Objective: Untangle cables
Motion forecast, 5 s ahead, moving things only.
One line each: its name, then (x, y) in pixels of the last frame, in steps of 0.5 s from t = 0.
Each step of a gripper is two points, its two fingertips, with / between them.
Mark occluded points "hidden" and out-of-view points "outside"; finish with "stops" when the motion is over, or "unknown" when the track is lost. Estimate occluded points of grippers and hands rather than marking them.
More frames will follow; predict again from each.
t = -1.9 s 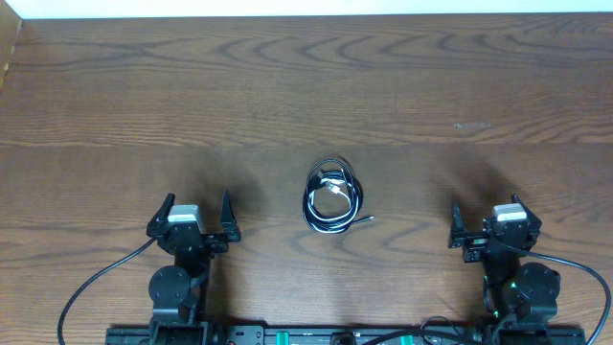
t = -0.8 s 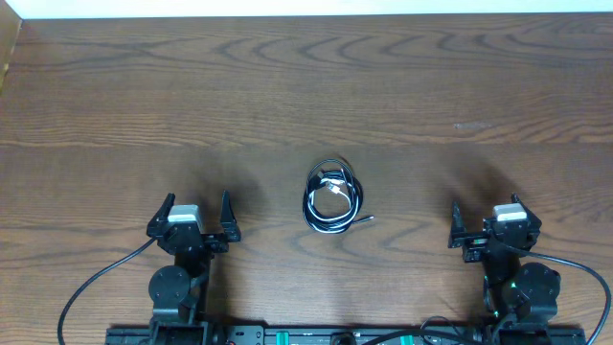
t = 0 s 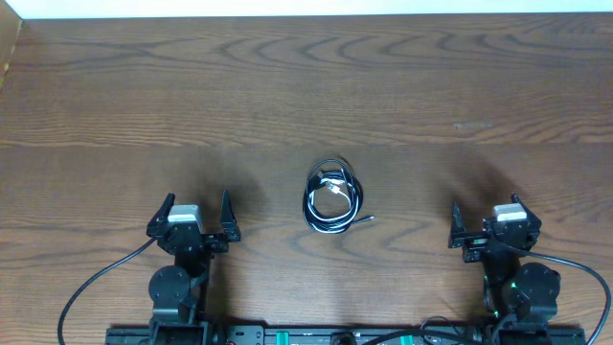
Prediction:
black cable: (333, 196) (333, 196) (333, 196) (333, 196) (333, 196) (333, 196) (333, 196) (329, 196) (325, 197) (348, 178) (357, 176)
white cable: (331, 201) (331, 201) (331, 201) (331, 201) (331, 201) (331, 201) (331, 201) (328, 201) (324, 203) (352, 185) (361, 182)
robot's left gripper: (174, 195)/(225, 193) (174, 195)/(225, 193) (181, 195)/(230, 193) (176, 182)/(225, 182) (219, 174)/(260, 181) (242, 195)/(282, 188) (212, 176)/(261, 179) (212, 187)/(258, 190) (223, 198)/(246, 200) (234, 204)/(237, 204) (235, 204)/(237, 204)
robot's right gripper: (454, 203)/(509, 197) (454, 203)/(508, 197) (437, 205)/(488, 191) (433, 195)/(478, 177) (415, 168)/(451, 161) (360, 219)/(399, 202) (340, 199)/(378, 195) (337, 208)/(357, 212) (351, 203)/(351, 203) (348, 132)/(348, 132) (351, 178)/(389, 163)

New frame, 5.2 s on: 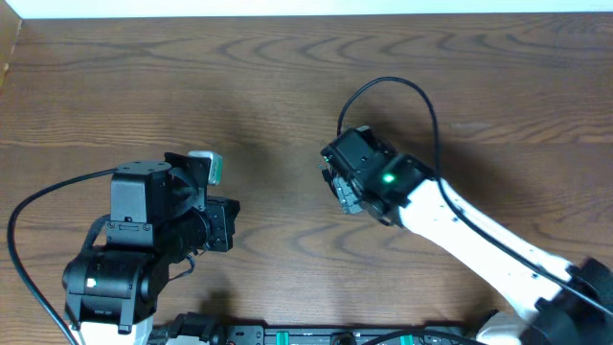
black cable: (354, 182) (353, 187) (352, 188) (340, 172) (337, 172) (364, 192) stops
white cable: (356, 187) (354, 188) (353, 189) (356, 171) (343, 193) (375, 211) stops
robot's left gripper: (235, 205)/(237, 205) (234, 208)/(237, 208) (234, 209)/(237, 209) (234, 211)/(237, 211) (234, 211)/(237, 211) (233, 217)/(238, 217) (233, 219)/(238, 219) (237, 214)/(242, 215) (257, 204)/(260, 206) (339, 200)/(356, 218) (367, 200)/(368, 201)
robot's right gripper: (349, 188)/(385, 175) (357, 182)/(385, 188) (369, 182)/(370, 183) (339, 109)/(339, 109) (365, 90)/(365, 90) (329, 160)/(377, 140) (357, 180)/(409, 181) (352, 194)/(398, 212) (399, 133)/(456, 155) (466, 144)/(534, 153) (462, 159)/(531, 161)

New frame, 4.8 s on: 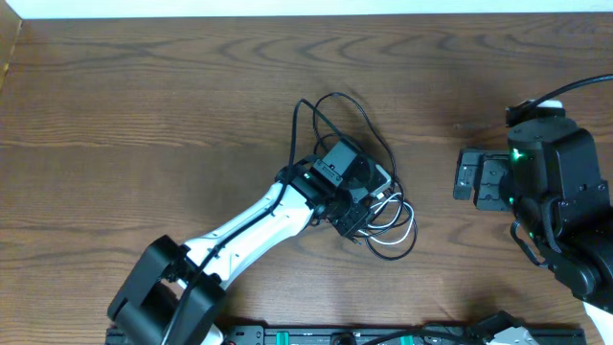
black cable: (364, 187) (362, 187) (299, 177) (297, 195) (295, 213) (295, 213) (295, 213) (294, 211) (310, 196) (327, 183) (330, 180)
white cable: (375, 211) (369, 207) (287, 197) (286, 209) (285, 220) (285, 220) (285, 220) (285, 220) (314, 190) (334, 173) (335, 175)
robot's left gripper: (353, 203)/(369, 221) (354, 155)/(356, 156) (284, 118)/(286, 119) (296, 131)/(317, 141) (169, 151)/(191, 138) (185, 166)/(207, 157) (186, 165)/(209, 159) (187, 171)/(210, 166) (187, 173)/(211, 168) (187, 174)/(211, 169) (210, 179)/(231, 180)
robot's right gripper: (462, 155)/(531, 159) (462, 163)/(532, 164) (444, 163)/(509, 161) (414, 208)/(466, 181) (374, 232)/(408, 192) (291, 226)/(319, 194) (260, 227)/(286, 200) (268, 216)/(268, 216) (307, 179)/(307, 179) (428, 69)/(428, 69) (368, 150)/(409, 139)

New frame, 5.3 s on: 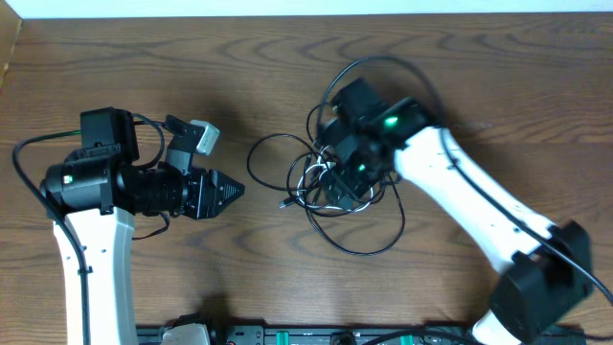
black cable: (330, 180) (324, 175) (315, 163) (311, 158) stops
white cable: (335, 175) (331, 174) (320, 164) (316, 160) (316, 159) (315, 158) (314, 157) (313, 156) (312, 154) (308, 146) (301, 135)
robot's right gripper: (330, 202)/(358, 174) (329, 191)/(344, 166) (304, 159)/(328, 148) (294, 147)/(315, 148) (307, 153)/(316, 154) (310, 153)/(316, 154) (312, 150)/(318, 150) (296, 138)/(315, 138) (283, 129)/(298, 129) (292, 136)/(292, 136) (287, 103)/(287, 103)

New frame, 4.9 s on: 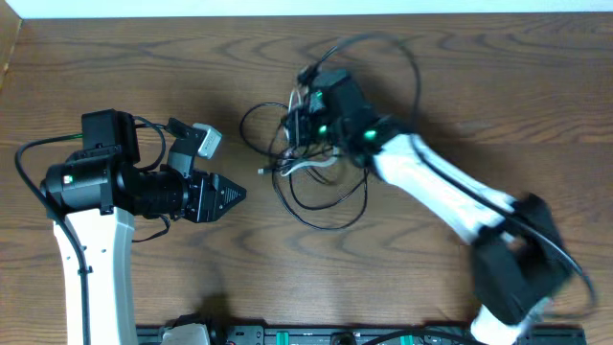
black cable: (311, 158) (317, 170) (328, 193) (328, 193) (328, 193) (328, 193) (328, 193) (328, 193) (329, 191) (331, 188) (332, 181)
white cable: (304, 139) (305, 162) (330, 252) (329, 249) (329, 249) (329, 249) (329, 249) (329, 249) (333, 250) (331, 217) (311, 149)
robot's left gripper: (226, 187)/(244, 193) (227, 183)/(244, 190) (232, 182)/(249, 188) (234, 184)/(251, 192) (247, 199)/(263, 208) (240, 188)/(258, 195) (284, 234)/(299, 240) (298, 251)/(319, 262) (310, 255)/(318, 258) (334, 222)/(336, 223) (288, 114)/(290, 115)
robot's right gripper: (283, 120)/(283, 120) (326, 80)/(326, 80) (358, 84)/(358, 84) (375, 173)/(408, 158) (351, 223)/(384, 200) (335, 180)/(370, 155) (379, 147)/(432, 121) (386, 154)/(439, 127) (391, 156)/(445, 128) (395, 160)/(449, 134) (396, 165)/(450, 138)

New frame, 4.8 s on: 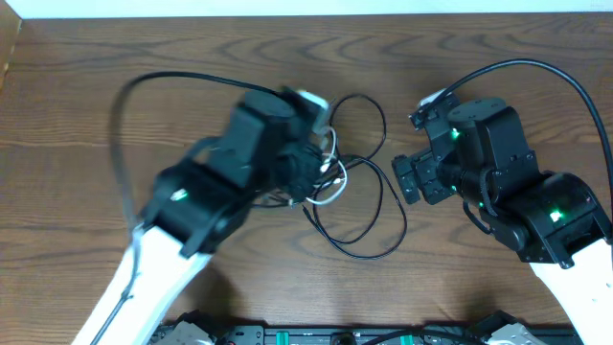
black cable: (333, 184) (329, 176) (326, 176) (315, 174) (305, 172) (305, 172) (308, 173) (328, 174) (348, 173) stops
white cable: (324, 167) (293, 124) (271, 112) (224, 105) (176, 98) (176, 100) (180, 94) (195, 78) (197, 110) (225, 123) (259, 131)
robot's left gripper: (312, 143)/(314, 144) (272, 97)/(275, 98) (256, 61)/(259, 62) (133, 43)/(137, 43) (137, 49)/(141, 48) (143, 54)/(146, 54) (144, 55)/(147, 55) (143, 55)/(147, 55) (157, 65)/(160, 65) (211, 70)/(214, 71) (261, 57)/(264, 57)
robot's right gripper: (395, 163)/(449, 136) (391, 168)/(442, 141) (342, 190)/(378, 156) (330, 189)/(364, 152) (275, 211)/(284, 162) (215, 215)/(217, 162) (234, 164)/(234, 164) (401, 130)/(401, 130) (352, 165)/(383, 143) (297, 214)/(303, 172) (294, 182)/(317, 144)

